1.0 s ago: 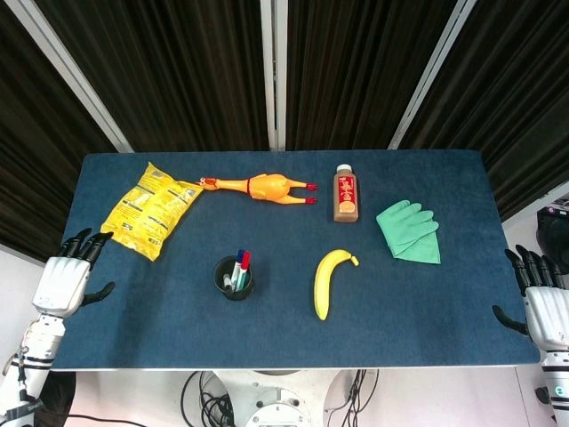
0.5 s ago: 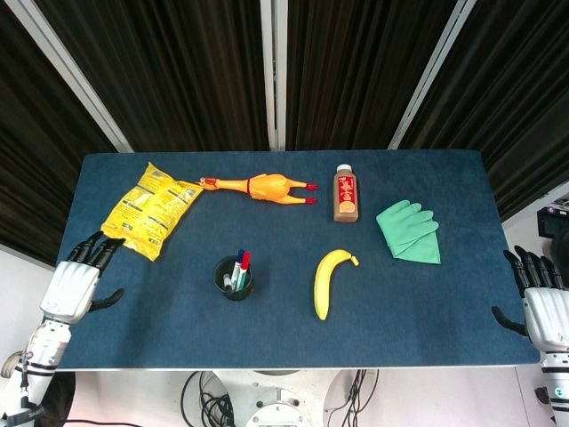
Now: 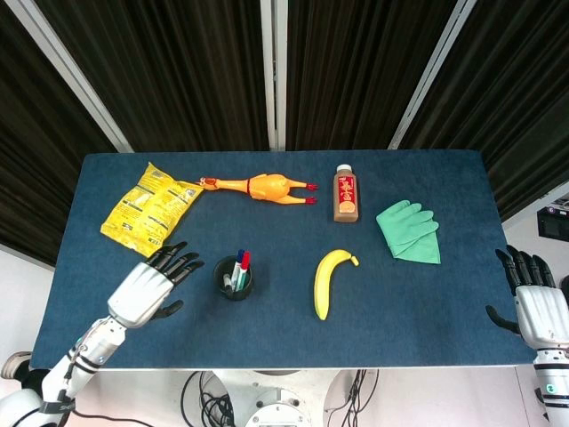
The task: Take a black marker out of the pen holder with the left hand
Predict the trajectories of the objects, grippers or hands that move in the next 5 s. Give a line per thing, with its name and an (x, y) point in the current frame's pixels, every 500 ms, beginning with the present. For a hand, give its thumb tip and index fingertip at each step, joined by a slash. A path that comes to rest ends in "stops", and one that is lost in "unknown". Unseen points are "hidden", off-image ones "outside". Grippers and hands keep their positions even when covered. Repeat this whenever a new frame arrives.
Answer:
white marker with black cap: (229, 285) (229, 285) (229, 285) hidden hidden hidden (229, 278) (204, 267) (166, 257) (169, 270) (188, 281)
left robot hand: (182, 302)/(204, 262) (206, 299)/(221, 266) (215, 297)/(228, 265) (223, 294)/(232, 274) (225, 291)/(233, 278) (225, 289)/(232, 279) (222, 286)/(228, 274) (198, 271)/(199, 258) (163, 261)/(161, 249) (159, 266)/(161, 236) (145, 275)/(149, 218)

